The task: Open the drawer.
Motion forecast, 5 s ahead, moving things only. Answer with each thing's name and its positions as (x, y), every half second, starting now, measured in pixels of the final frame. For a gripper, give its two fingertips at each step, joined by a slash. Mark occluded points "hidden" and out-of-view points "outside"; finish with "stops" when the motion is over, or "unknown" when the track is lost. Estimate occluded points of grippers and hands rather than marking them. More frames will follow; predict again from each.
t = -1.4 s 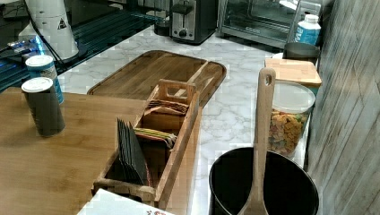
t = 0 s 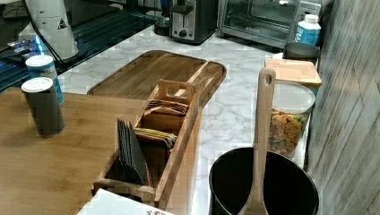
black robot gripper: outside outside (133, 62)/(144, 49) (127, 72)/(139, 57) (119, 85)/(134, 70) (114, 93)/(135, 79) (111, 99)/(135, 88) (114, 101)/(136, 95) (116, 96)/(137, 91) (119, 89)/(138, 84) (122, 82)/(140, 77)

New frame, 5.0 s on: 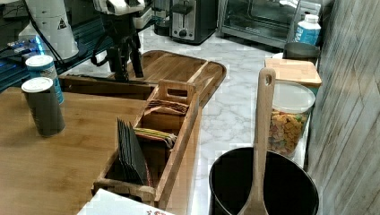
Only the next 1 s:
wooden drawer: (100, 129) (108, 116) (116, 103)
black robot gripper: (122, 82)/(140, 77) (129, 73)/(144, 68) (136, 63)/(148, 59)

